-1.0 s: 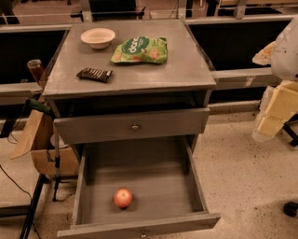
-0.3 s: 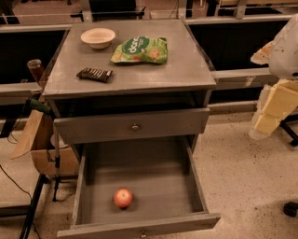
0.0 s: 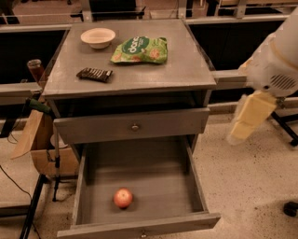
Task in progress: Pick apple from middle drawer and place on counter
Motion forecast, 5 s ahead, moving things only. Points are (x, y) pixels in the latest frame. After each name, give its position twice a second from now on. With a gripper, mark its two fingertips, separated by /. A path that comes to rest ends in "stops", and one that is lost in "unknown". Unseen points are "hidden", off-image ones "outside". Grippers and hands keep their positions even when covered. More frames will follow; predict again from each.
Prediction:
robot gripper with yellow fingers: (233, 142)/(239, 70) (189, 156)/(207, 106) (165, 163)/(187, 127) (151, 165)/(178, 135) (137, 167)/(168, 144) (122, 169)/(162, 156) (116, 170)/(160, 165) (113, 173)/(157, 169) (104, 182)/(149, 178) (99, 188)/(142, 186) (98, 193)/(140, 196)

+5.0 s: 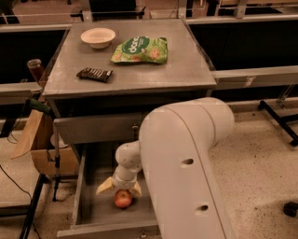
red apple: (123, 198) (124, 199) (125, 199) (130, 197) (144, 193) (164, 178) (186, 144) (197, 107) (191, 74) (173, 59) (163, 57)
robot gripper with yellow fingers: (98, 193)/(140, 196) (108, 199)/(137, 202) (113, 201)/(136, 203) (119, 199)/(141, 201) (132, 195)/(156, 198) (151, 182)/(177, 182) (172, 149)/(200, 147) (182, 113)/(211, 112) (176, 80)/(206, 79) (159, 64)/(187, 65) (149, 62)/(176, 63)

